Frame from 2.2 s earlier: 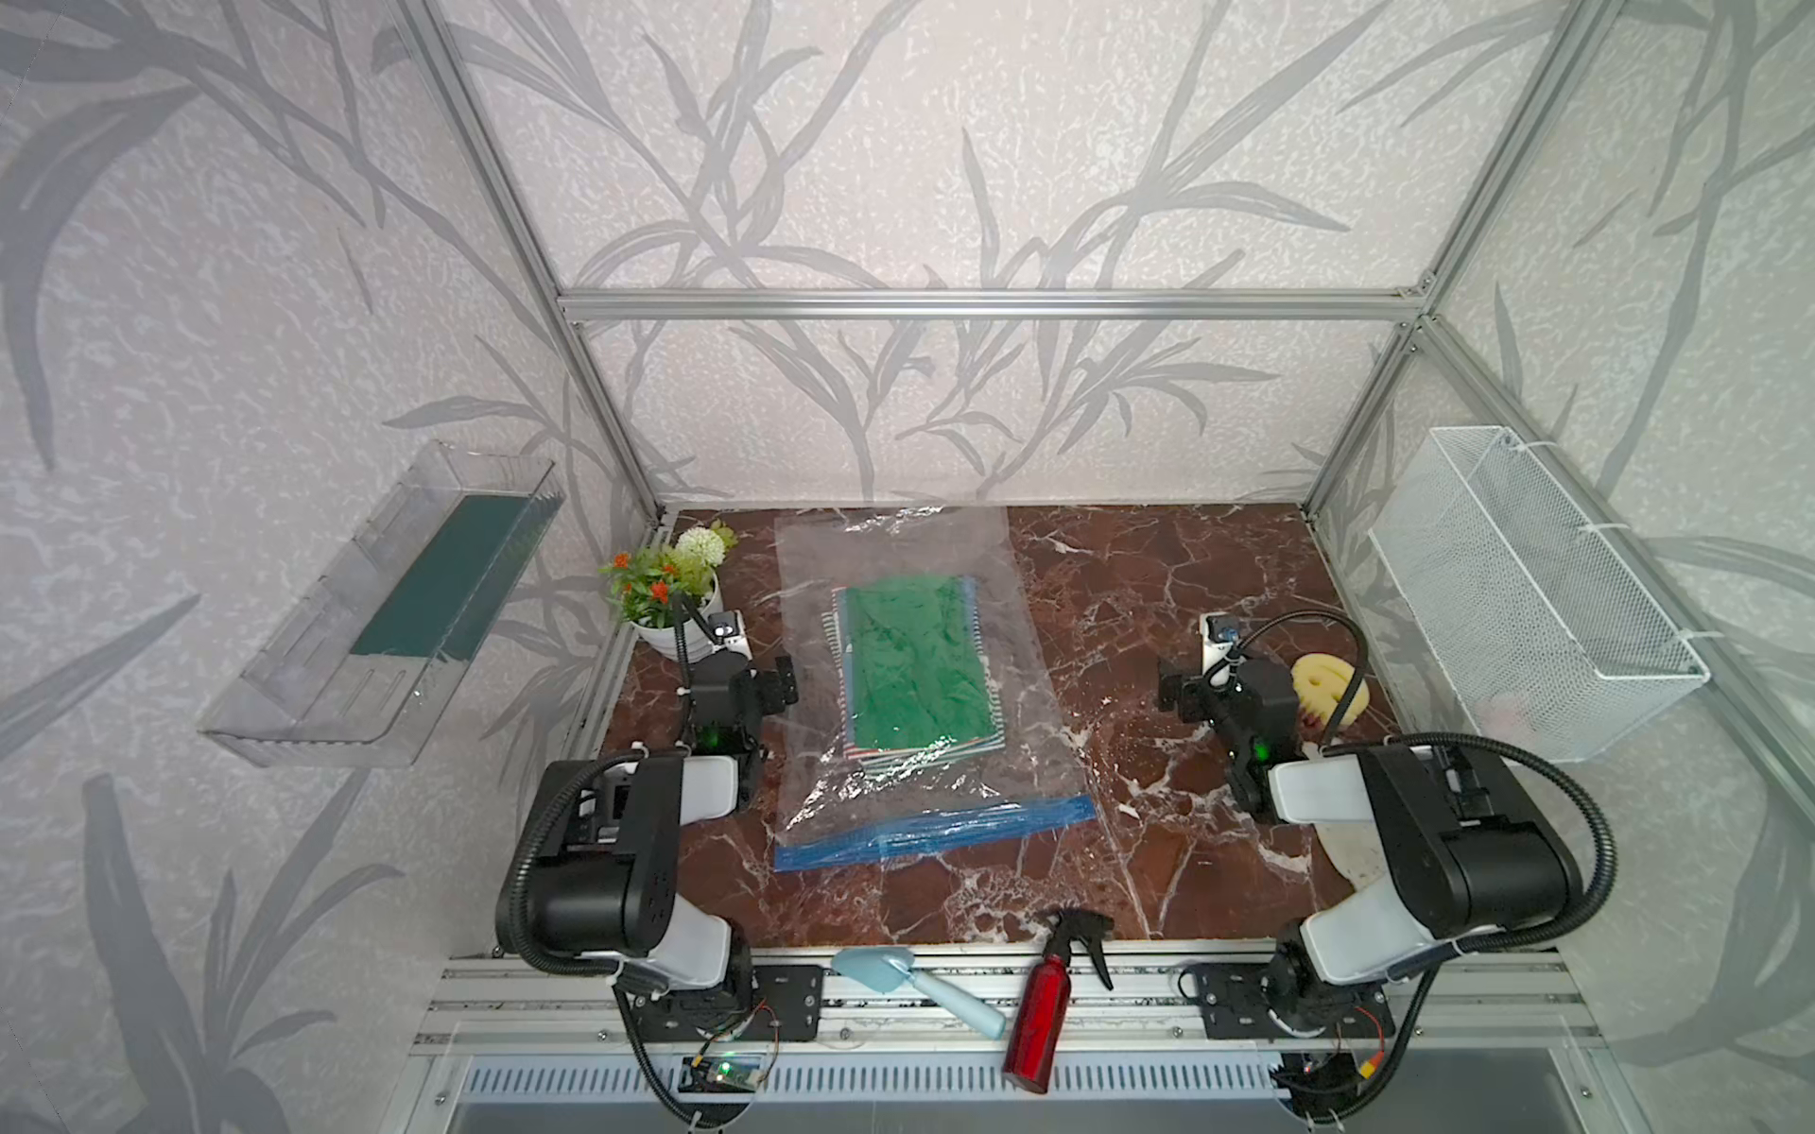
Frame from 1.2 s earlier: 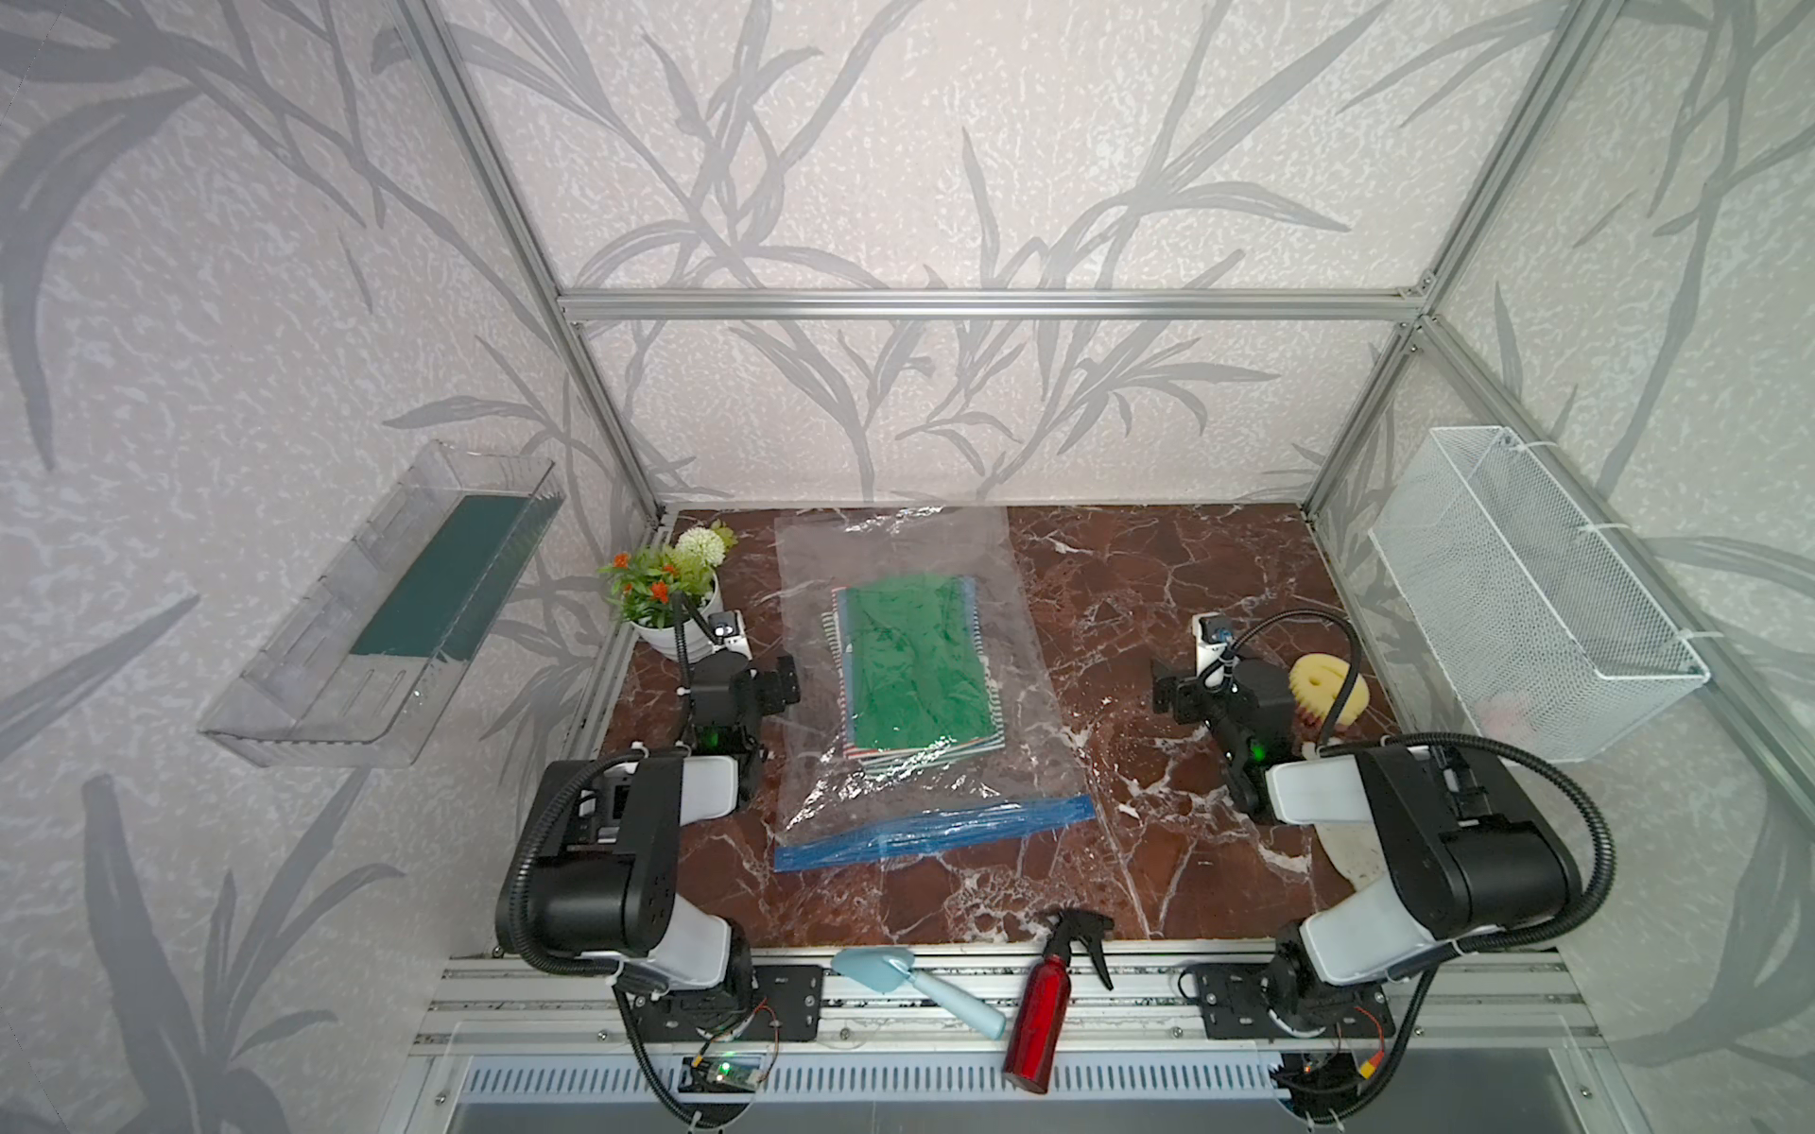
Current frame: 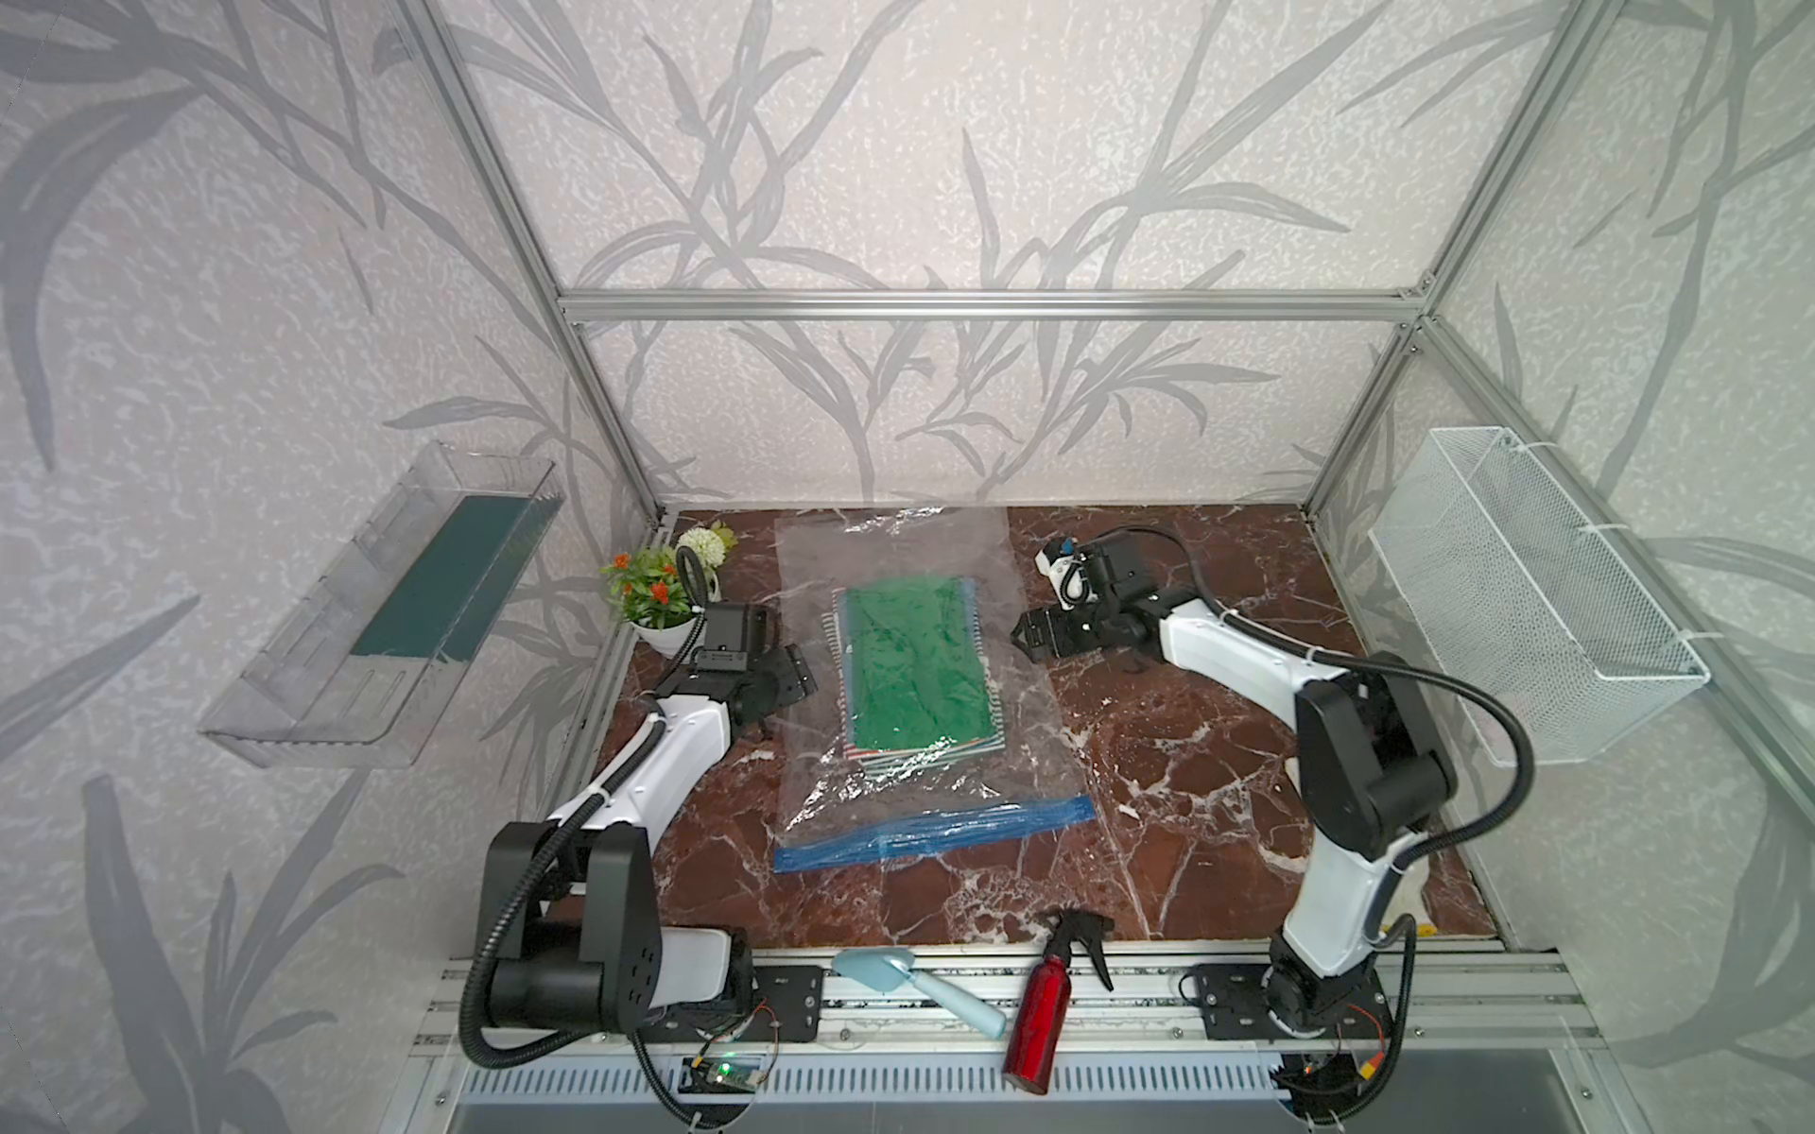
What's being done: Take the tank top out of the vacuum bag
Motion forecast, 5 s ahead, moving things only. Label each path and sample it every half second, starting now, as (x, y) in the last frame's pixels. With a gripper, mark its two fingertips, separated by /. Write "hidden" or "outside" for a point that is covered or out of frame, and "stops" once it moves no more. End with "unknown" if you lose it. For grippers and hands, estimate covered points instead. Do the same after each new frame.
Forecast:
clear vacuum bag with blue zipper: (916, 689) (916, 689) (916, 689) (983, 670) (1048, 674) (1080, 689) (1058, 675) (1037, 655) (1050, 658) stops
green tank top: (916, 661) (916, 661) (916, 661) (980, 651) (1048, 662) (1080, 679) (1054, 666) (1028, 648) (1038, 646) stops
folded striped and blue clothes: (916, 669) (916, 669) (916, 669) (980, 659) (1046, 670) (1077, 688) (1053, 675) (1028, 656) (1038, 656) stops
robot's left gripper: (752, 697)/(801, 671) (767, 713)/(804, 692) (808, 699)/(808, 699) (881, 630)/(881, 630) (961, 578)/(961, 578) (978, 560)/(985, 560) (898, 749)/(933, 734) (898, 711)/(929, 693) (897, 691)/(915, 678) (923, 663)/(923, 663) (945, 644)/(945, 644)
robot's right gripper: (1012, 632)/(1060, 621) (1000, 637)/(1040, 633) (1007, 628)/(1007, 628) (1091, 634)/(1091, 634) (1146, 687)/(1147, 687) (1163, 706)/(1163, 706) (1100, 720)/(1100, 720) (1078, 682)/(1078, 682) (1128, 693)/(1128, 693) (1118, 683)/(1165, 677) (972, 721)/(1008, 680)

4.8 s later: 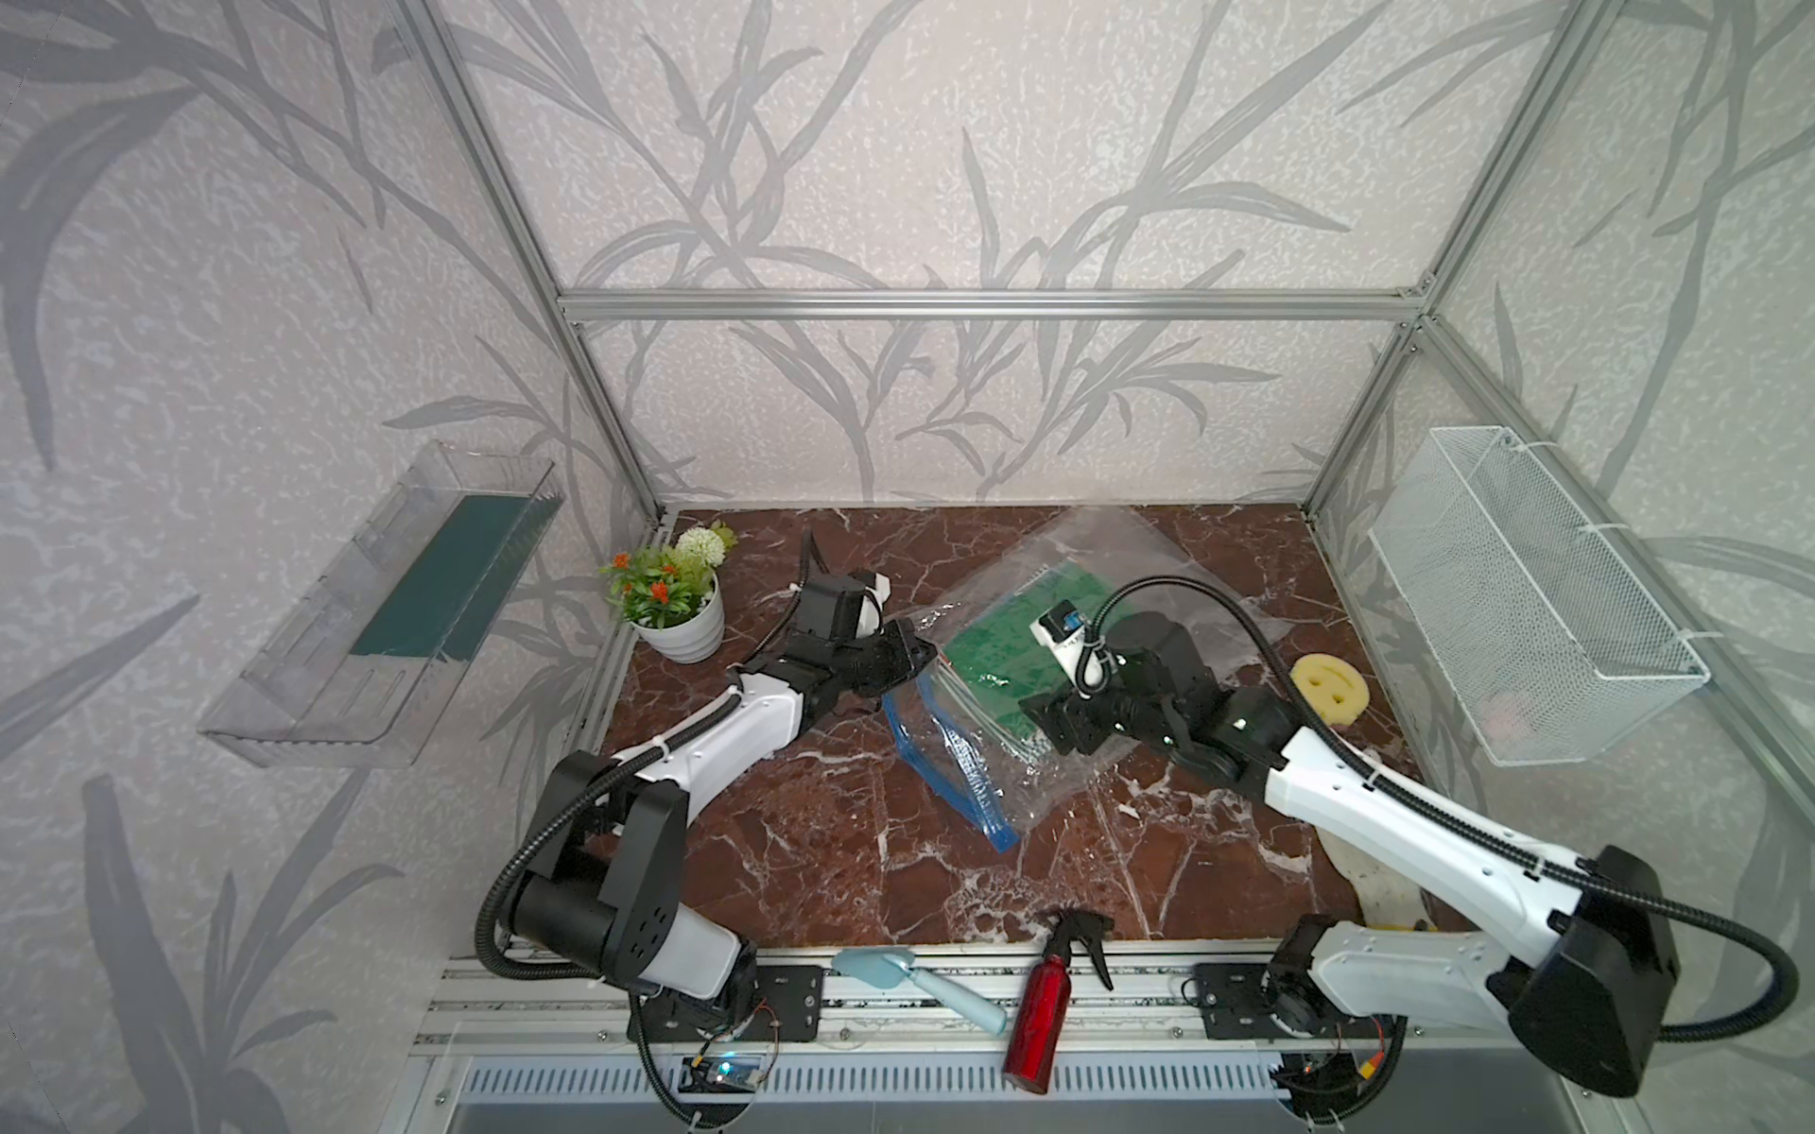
robot's left gripper: (937, 651)/(937, 651) (947, 646)/(947, 646) (935, 640)/(935, 640) (885, 682)/(908, 669) (932, 716)/(945, 710) (976, 710)/(985, 706) (989, 689)/(1002, 680) (982, 700)/(1001, 686) stops
robot's right gripper: (1024, 701)/(1065, 666) (940, 721)/(974, 682) (920, 702)/(941, 683) (953, 684)/(953, 684) (963, 665)/(963, 665) (958, 661)/(958, 661) (962, 672)/(962, 672) (972, 669)/(972, 669) stops

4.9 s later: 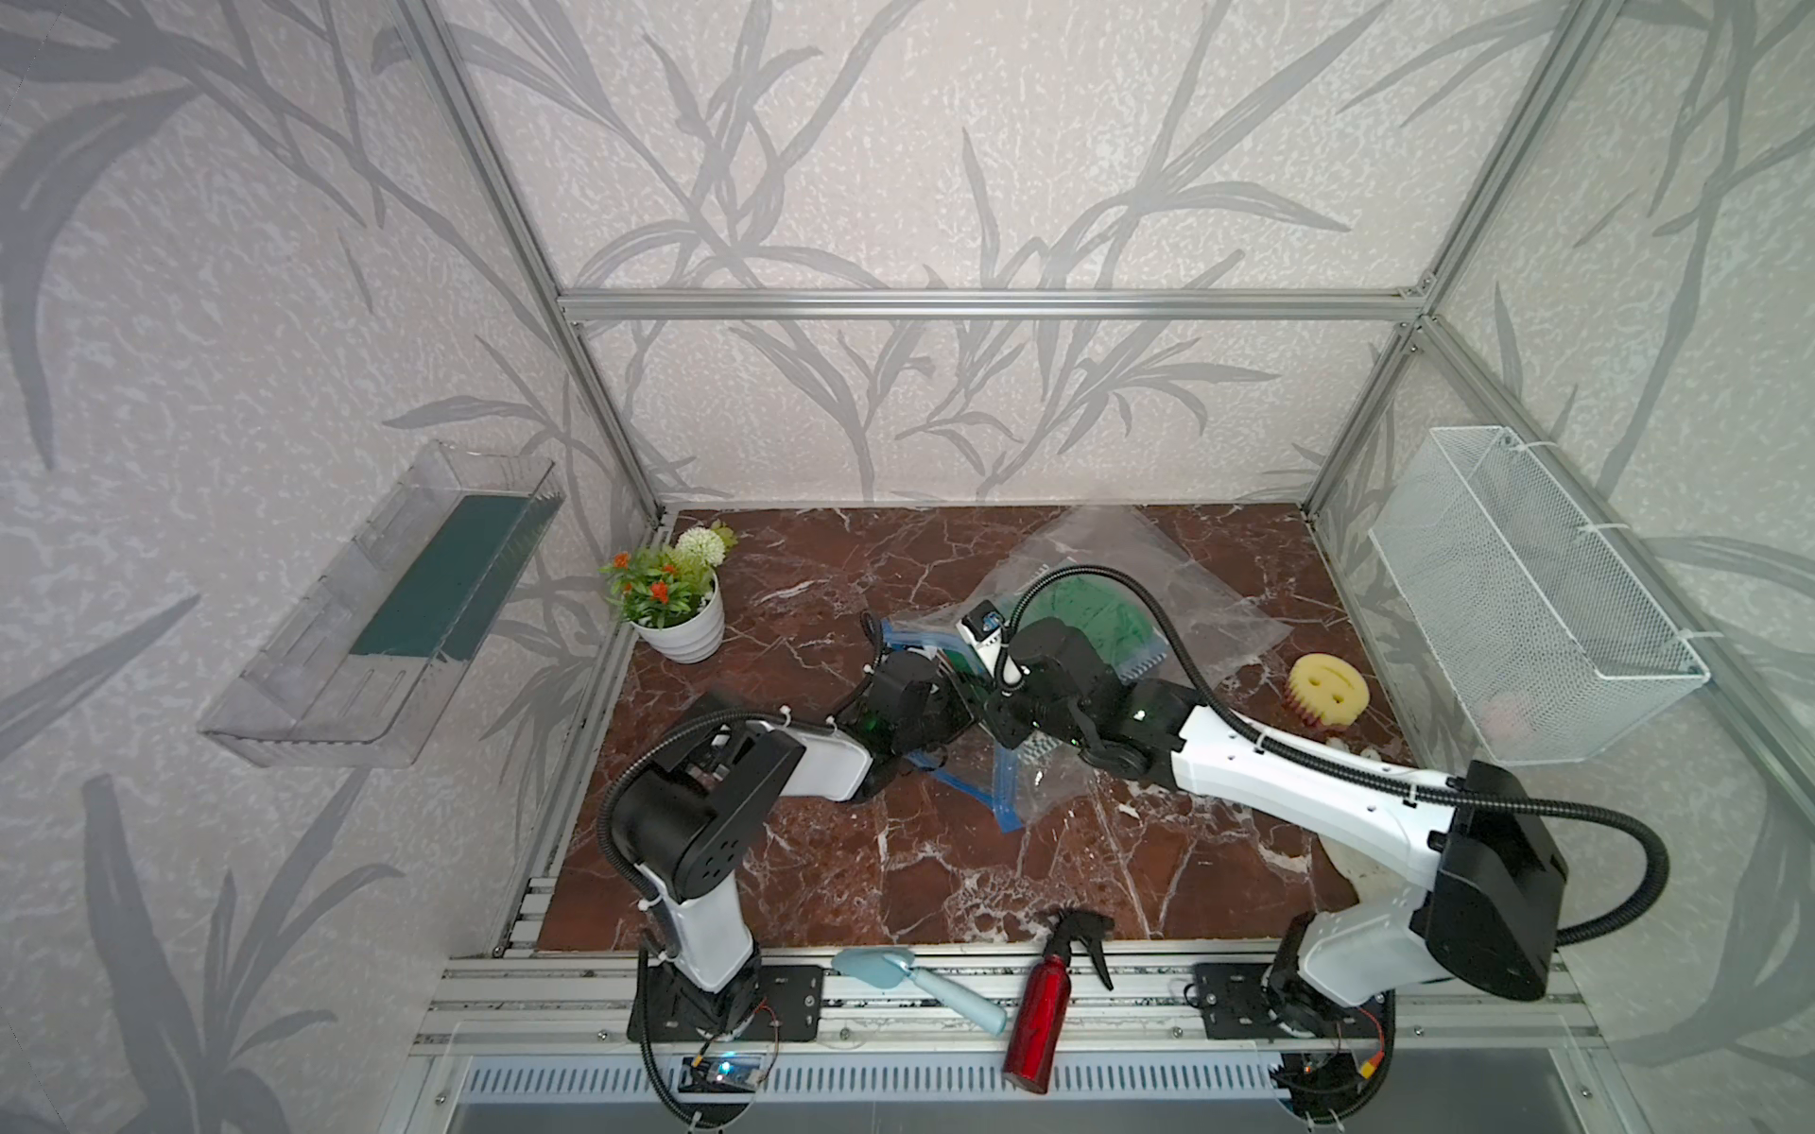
green tank top: (1052, 641) (1052, 641) (1052, 641) (1052, 641) (1052, 641) (1029, 660) (1006, 679) (987, 703) (976, 717) stops
robot's left gripper: (981, 703)/(998, 689) (982, 703)/(999, 689) (980, 705)/(997, 692) (985, 699)/(1001, 685) (996, 691)/(1000, 688) (1005, 682)/(1005, 682) (983, 683)/(983, 683) (941, 727)/(941, 727) (927, 749)/(952, 727) (931, 761)/(958, 733) (961, 730)/(977, 714)
robot's right gripper: (981, 676)/(981, 676) (981, 676)/(981, 676) (981, 676)/(981, 676) (981, 676)/(981, 676) (981, 676)/(981, 676) (984, 650)/(984, 650) (1001, 645)/(1002, 645) (1005, 665)/(1005, 665) stops

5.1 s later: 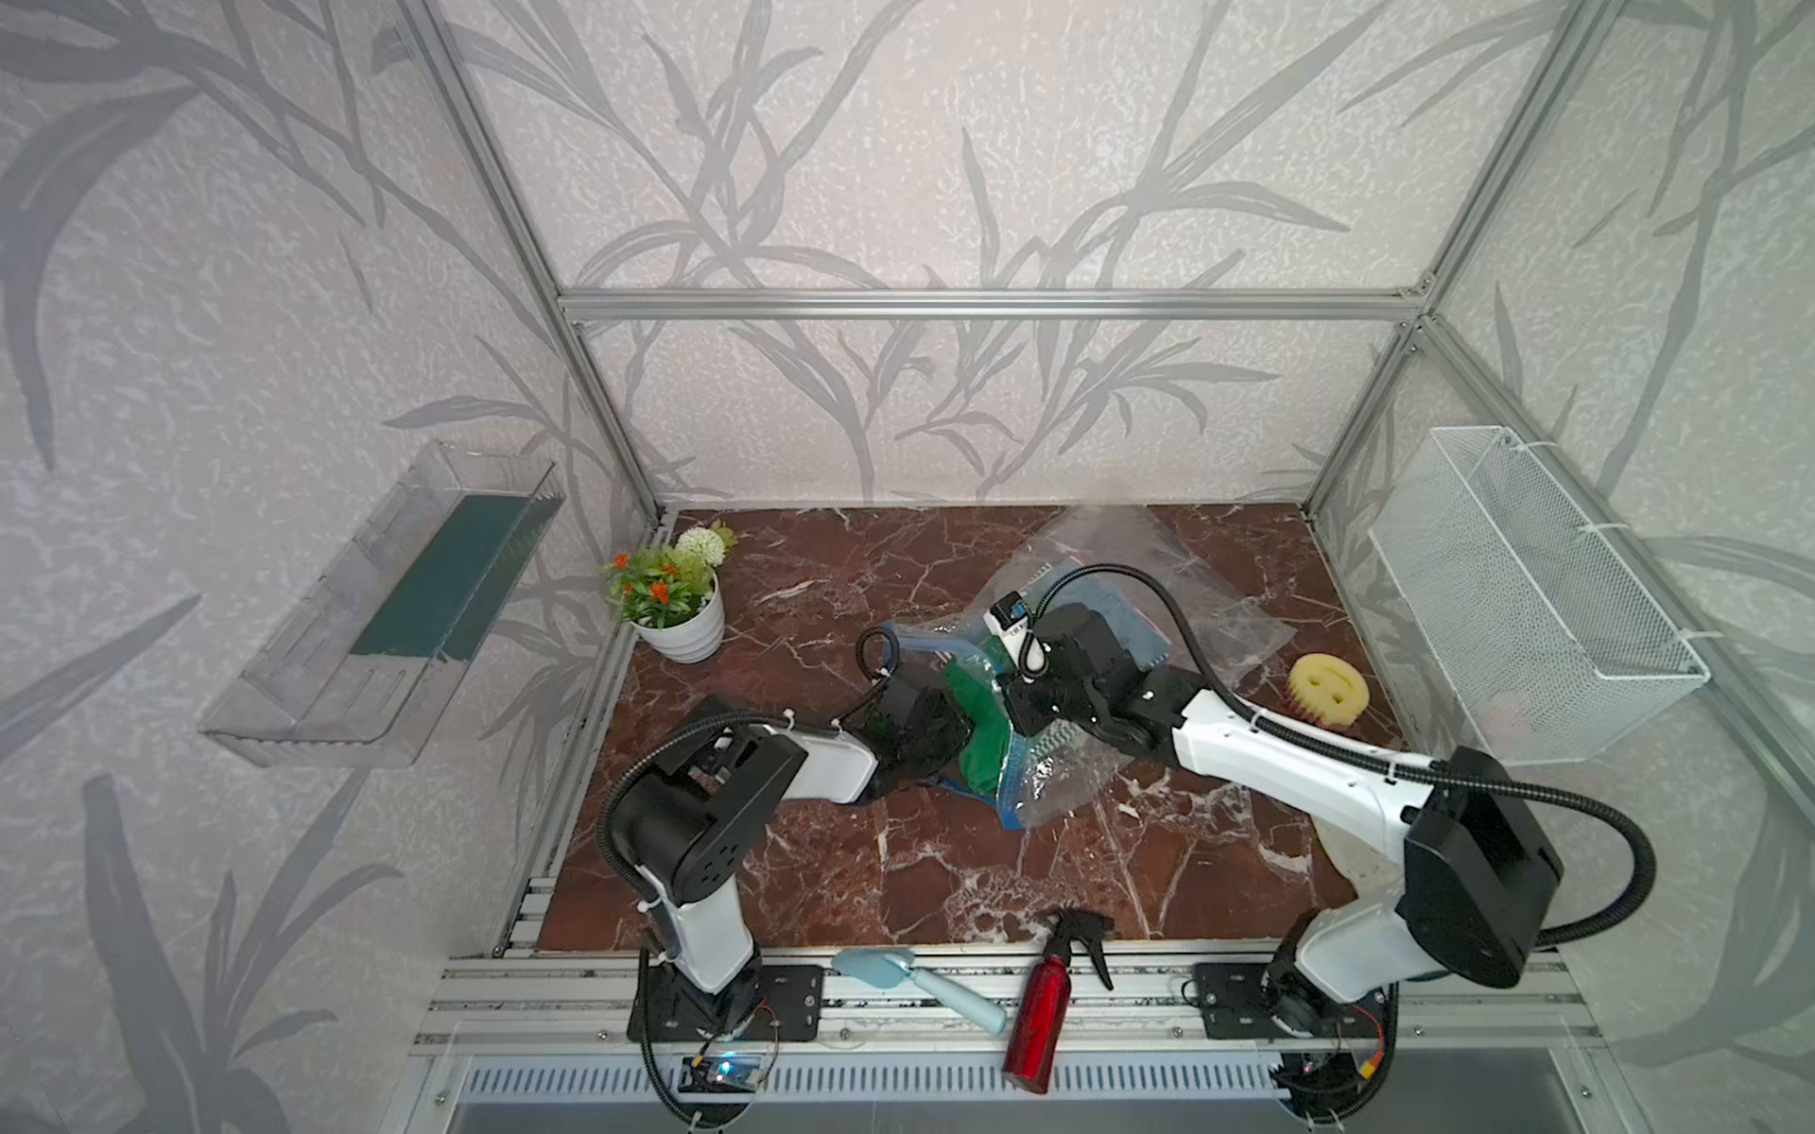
green tank top: (976, 717) (981, 709) (967, 711) (944, 706) (911, 710) (875, 687) (842, 665) (824, 659) (807, 654) (797, 604) (797, 695)
robot's left gripper: (970, 726)/(971, 725) (964, 706)/(964, 706) (941, 698)/(942, 698) (914, 675)/(914, 675) (894, 664)/(894, 663) (862, 629)/(863, 629) (818, 609)/(819, 608) (788, 593)/(789, 593) (779, 586)/(779, 585) (772, 540)/(773, 539) (766, 720)/(767, 719)

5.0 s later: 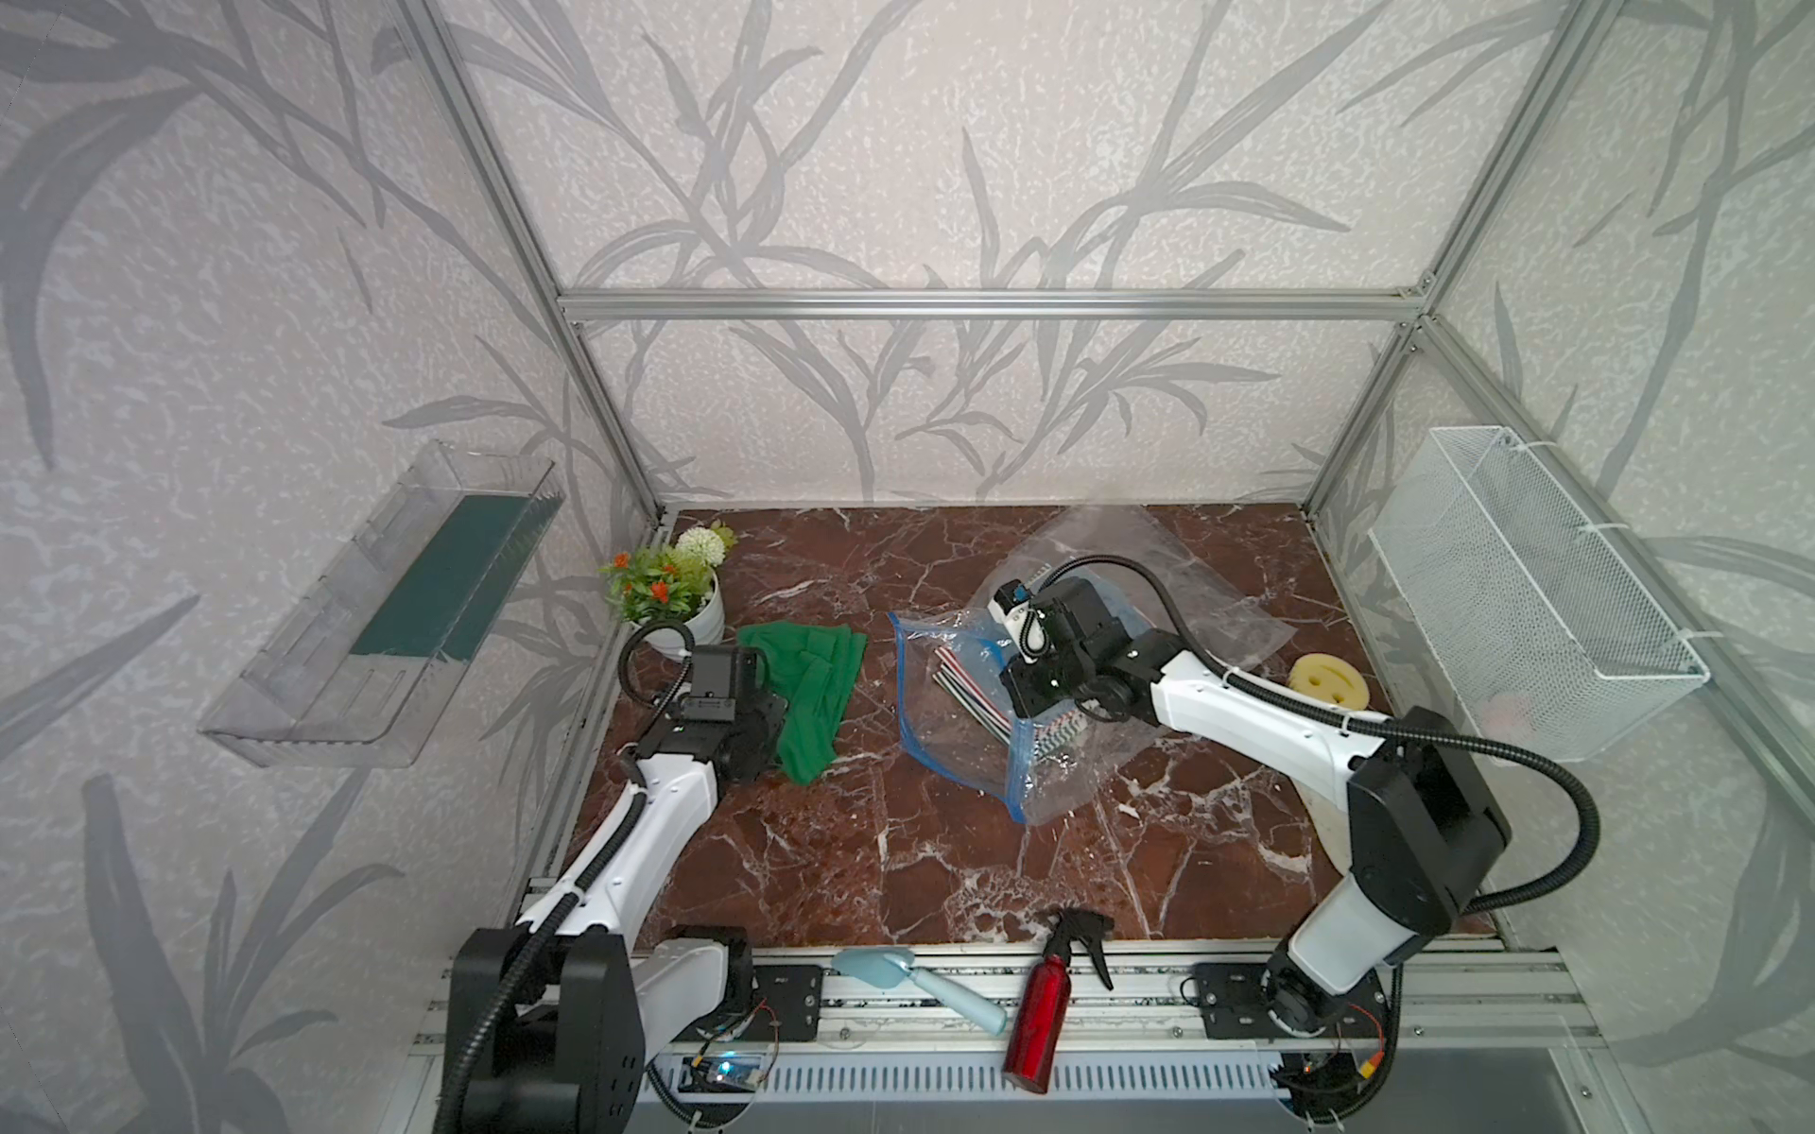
green tank top: (797, 695) (791, 712) (788, 724) (788, 727) (788, 729) (788, 729) (808, 737) (808, 737) (804, 739) stops
robot's left gripper: (767, 719)/(767, 719) (753, 760)/(754, 759) (738, 816)/(751, 785) (808, 799)/(833, 787) (805, 814)/(833, 806) (842, 786)/(842, 786) (804, 769)/(828, 755) (742, 834)/(760, 819) (739, 830)/(739, 830) (707, 816)/(717, 806) (798, 704)/(815, 694)

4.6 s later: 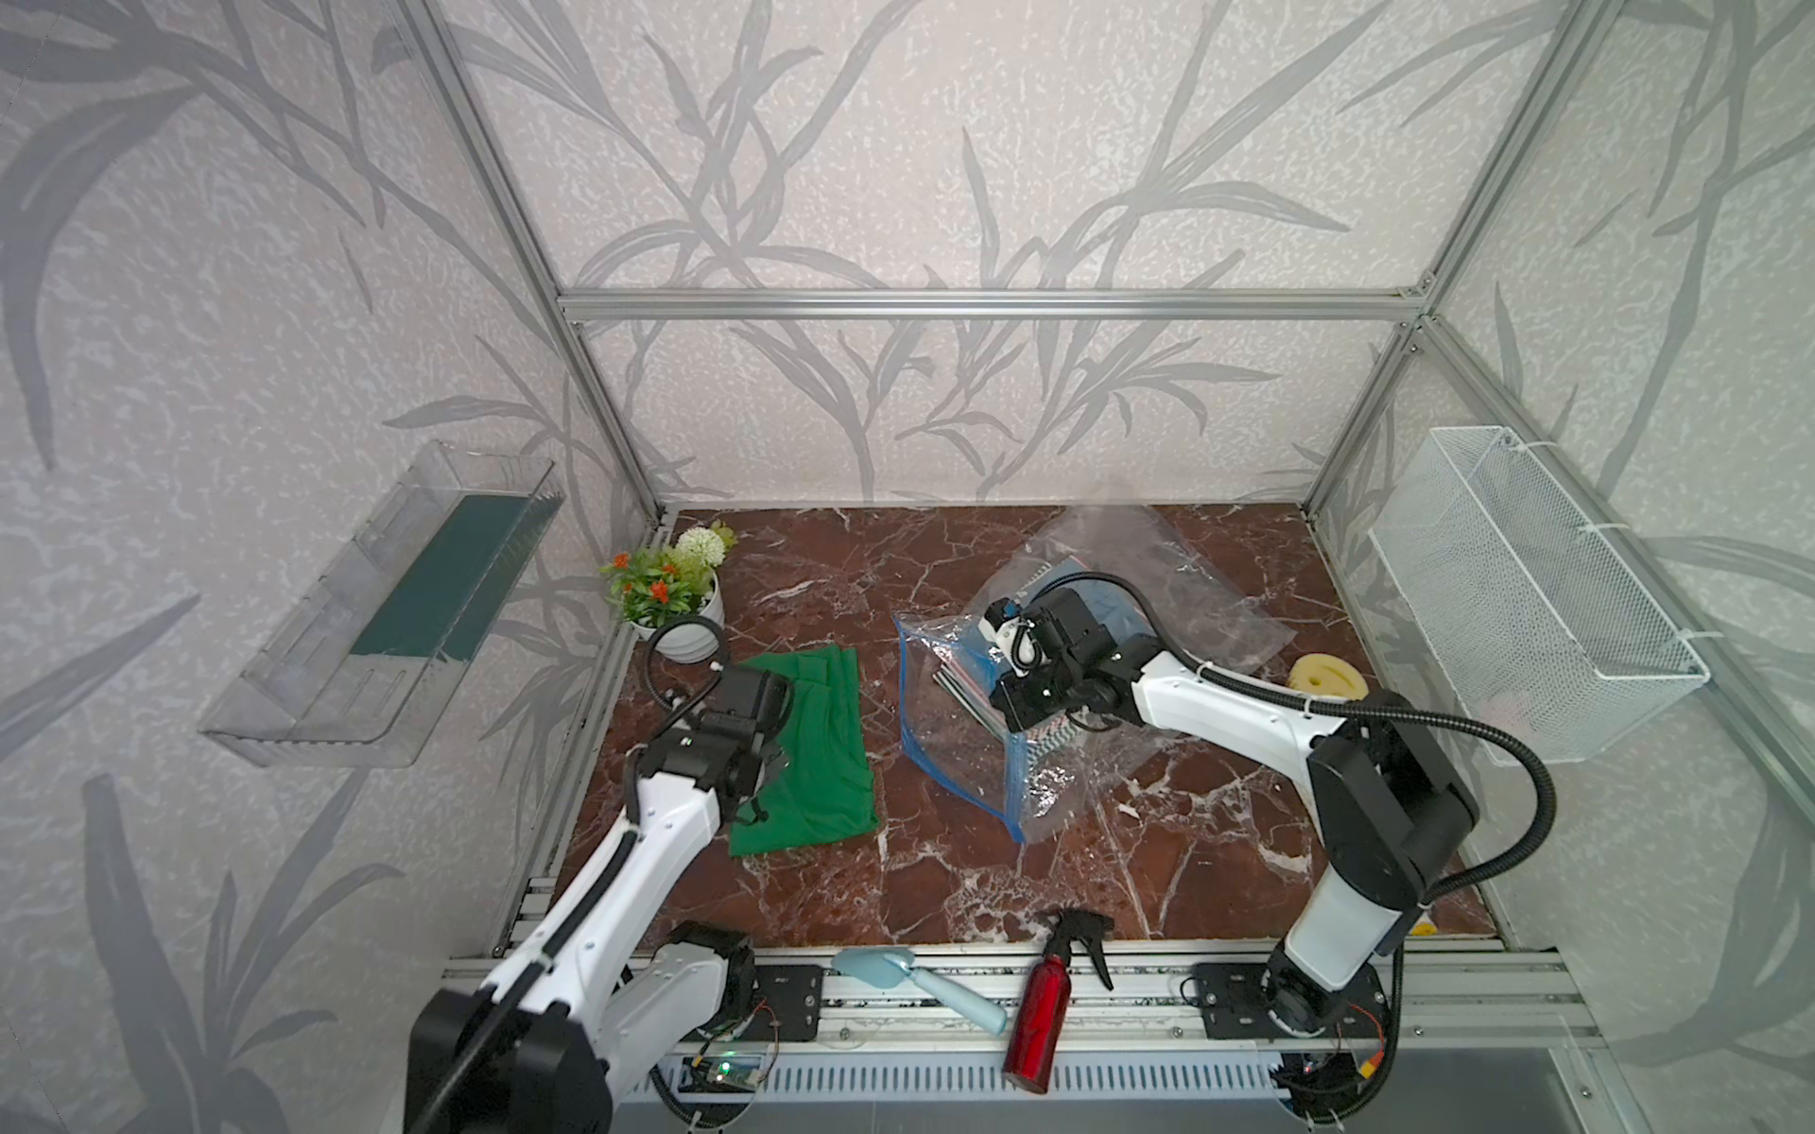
robot's left gripper: (732, 779)/(745, 768) (806, 697)/(823, 687) (817, 693)/(821, 691) (805, 678)/(805, 678) (807, 660)/(807, 660) (805, 644)/(823, 637) (802, 733)/(821, 724) (879, 737)/(890, 732) (942, 722)/(948, 719) (977, 720)/(982, 717) (986, 707)/(996, 699)
robot's right gripper: (989, 700)/(989, 700) (988, 700)/(988, 700) (987, 701)/(988, 700) (986, 702)/(986, 702) (986, 703)/(986, 702) (986, 704)/(987, 704) (986, 705)/(986, 705) (973, 684)/(973, 684) (955, 672)/(956, 671) (958, 653)/(959, 653) (959, 678)/(959, 678)

